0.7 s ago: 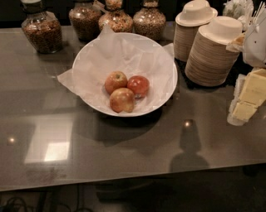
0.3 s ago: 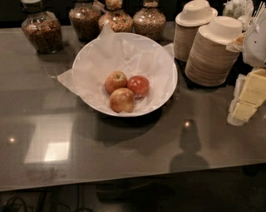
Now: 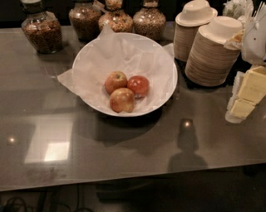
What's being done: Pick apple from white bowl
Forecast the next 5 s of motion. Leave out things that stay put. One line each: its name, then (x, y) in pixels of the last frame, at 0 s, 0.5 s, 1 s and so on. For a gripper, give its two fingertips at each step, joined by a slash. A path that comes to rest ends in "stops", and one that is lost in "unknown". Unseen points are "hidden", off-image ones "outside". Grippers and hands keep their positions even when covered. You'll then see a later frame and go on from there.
robot gripper: (232, 120)/(225, 46) (207, 111)/(196, 36) (194, 107)/(183, 33) (186, 106)/(180, 32) (174, 104)/(169, 34) (164, 96)/(159, 47) (159, 93)/(155, 51) (158, 92)/(153, 52) (156, 91)/(149, 53) (151, 94)/(143, 57) (147, 98)/(140, 62)

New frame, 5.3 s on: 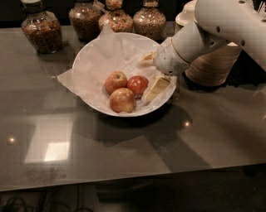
red apple: (138, 87) (138, 86) (138, 86) (138, 86) (138, 86) (138, 86) (137, 85) (137, 83) (137, 82) (135, 74) (133, 67)
robot gripper: (144, 101)/(138, 65) (143, 102)/(137, 67) (143, 104)/(136, 70) (141, 103)/(135, 72) (138, 99)/(134, 76) (138, 99)/(134, 76) (138, 98)/(135, 75) (138, 96)/(135, 73) (138, 94)/(136, 72) (136, 88)/(133, 63) (135, 82)/(131, 55)

